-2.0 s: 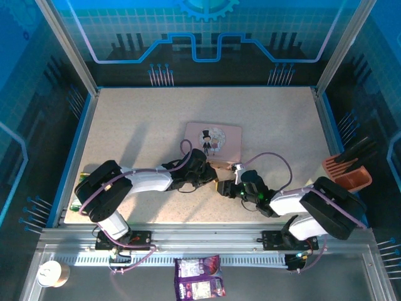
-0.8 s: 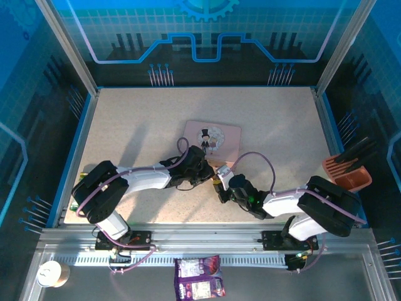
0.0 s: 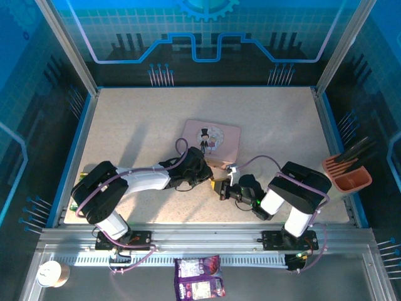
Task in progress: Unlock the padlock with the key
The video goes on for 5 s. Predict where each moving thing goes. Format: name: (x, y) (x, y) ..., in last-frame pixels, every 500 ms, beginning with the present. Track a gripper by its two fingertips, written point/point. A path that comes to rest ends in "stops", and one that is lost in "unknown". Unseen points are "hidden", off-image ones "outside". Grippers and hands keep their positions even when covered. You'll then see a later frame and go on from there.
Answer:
pink tin box: (210, 144) (210, 144) (210, 144) (210, 144) (209, 144) (210, 143) (211, 142) (213, 142) (217, 141) (218, 138) (220, 136)
brass padlock: (211, 176) (211, 175) (213, 174) (211, 174) (209, 171) (209, 169) (210, 170) (213, 171) (219, 169) (223, 166) (227, 161)
small key: (214, 181) (214, 181) (217, 181) (216, 181) (212, 179) (211, 178) (212, 181) (213, 181) (217, 178) (221, 173) (223, 168)
robot's left gripper: (210, 175)/(211, 174) (209, 175)/(212, 173) (202, 172)/(211, 166) (169, 150)/(184, 143) (173, 142)/(189, 138) (175, 144)/(191, 140) (177, 144)/(192, 140) (181, 150)/(195, 143) (190, 159)/(204, 151) (195, 161)/(209, 153) (196, 160)/(209, 152)
robot's right gripper: (213, 182)/(214, 182) (215, 181)/(215, 181) (217, 181)/(218, 181) (217, 180)/(221, 180) (208, 171)/(214, 168) (207, 173)/(212, 171) (209, 171)/(210, 170) (214, 170)/(214, 170) (221, 167)/(221, 167) (226, 163)/(226, 163) (231, 158)/(231, 158)

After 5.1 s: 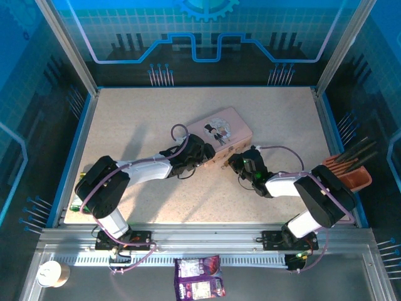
brass padlock: (228, 161) (232, 157) (235, 153) (236, 152) (238, 151) (243, 148) (237, 160) (229, 181) (225, 190) (221, 191) (221, 191)
small key: (224, 167) (227, 164) (231, 158) (231, 157) (233, 155) (239, 152) (236, 168) (231, 191) (228, 200) (224, 201) (224, 201)
robot's left gripper: (196, 160)/(210, 152) (196, 160)/(210, 152) (196, 160)/(209, 151) (196, 159)/(210, 151) (196, 159)/(210, 151) (188, 161)/(204, 154) (168, 160)/(188, 156) (155, 162)/(176, 160) (151, 162)/(172, 159) (150, 161)/(171, 159) (145, 137)/(169, 138)
robot's right gripper: (231, 157)/(232, 158) (234, 154)/(235, 155) (238, 150)/(238, 150) (239, 149)/(239, 149) (239, 148)/(240, 148) (244, 141)/(244, 142) (238, 153)/(238, 153) (231, 181)/(231, 181) (224, 189)/(225, 189) (218, 185)/(228, 181) (241, 150)/(257, 147)

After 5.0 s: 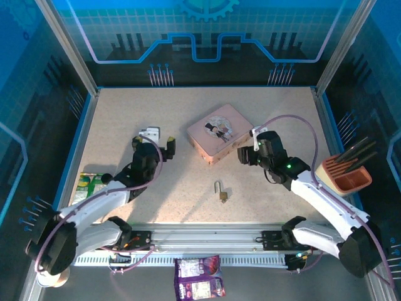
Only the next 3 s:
robot's left gripper: (145, 136)/(169, 138) (138, 131)/(161, 134) (127, 138)/(149, 138) stops
robot's right gripper: (242, 149)/(258, 146) (264, 143)/(280, 142) (266, 144)/(283, 143) (261, 141)/(282, 139) stops

